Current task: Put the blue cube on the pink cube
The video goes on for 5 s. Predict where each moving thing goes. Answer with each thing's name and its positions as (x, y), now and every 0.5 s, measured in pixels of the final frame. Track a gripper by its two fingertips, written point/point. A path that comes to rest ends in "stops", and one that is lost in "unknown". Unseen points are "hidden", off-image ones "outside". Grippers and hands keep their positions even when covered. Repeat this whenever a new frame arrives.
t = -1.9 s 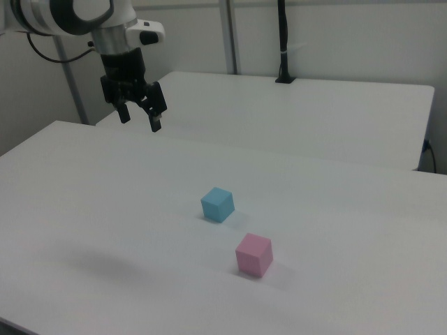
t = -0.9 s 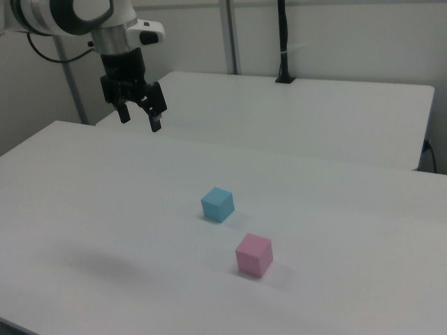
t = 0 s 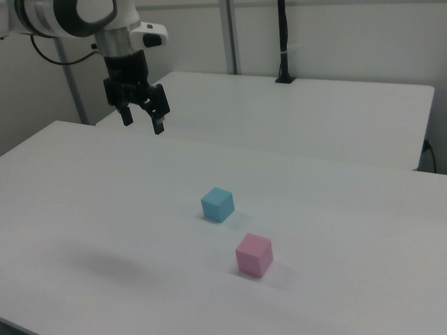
gripper: (160, 132)/(132, 125) (185, 135)/(157, 128) (210, 163)/(185, 155) (224, 191)/(200, 183) (233, 204)/(209, 195) (229, 206)/(211, 200) (229, 206)/(212, 200) (233, 205)/(209, 197) (236, 203)/(212, 195) (237, 202)/(213, 193) (230, 204)/(209, 197)

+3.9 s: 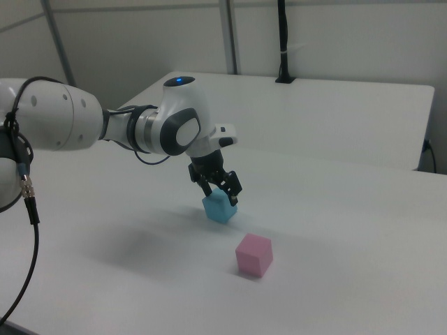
blue cube: (220, 206) (221, 206) (221, 206) (222, 203) (222, 191) (235, 206) (247, 221) (251, 229) (252, 234) (254, 236) (255, 237)
gripper: (234, 205)/(210, 196) (237, 202)/(214, 193) (231, 203)/(208, 194) (227, 204)/(214, 199) (228, 188)/(214, 183) (245, 201)/(228, 197) (257, 221)/(239, 216) (261, 228)/(242, 224) (262, 231)/(239, 226) (268, 224)/(234, 216) (209, 164)/(179, 149)

